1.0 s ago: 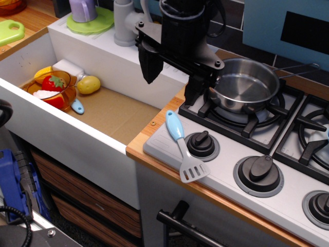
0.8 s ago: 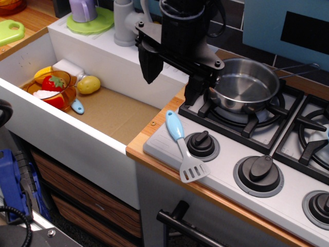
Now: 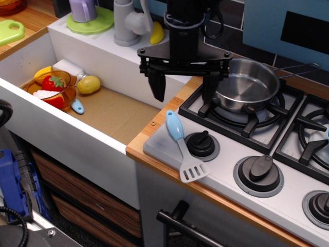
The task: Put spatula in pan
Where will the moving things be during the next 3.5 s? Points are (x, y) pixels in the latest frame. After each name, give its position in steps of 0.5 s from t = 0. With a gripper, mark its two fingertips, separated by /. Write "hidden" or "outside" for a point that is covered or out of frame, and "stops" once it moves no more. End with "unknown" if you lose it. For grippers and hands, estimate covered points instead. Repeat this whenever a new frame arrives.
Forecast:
gray spatula with blue handle: (185, 150) (185, 150) (185, 150) (185, 150) (185, 150) (176, 142) (157, 116) (190, 72)
black robot gripper: (161, 102)/(207, 103) (157, 109)/(201, 109) (154, 128)/(196, 127) (155, 133)/(197, 133) (155, 137)/(193, 135) (165, 131)/(183, 130) (149, 102)/(169, 104) (184, 61)/(204, 64)

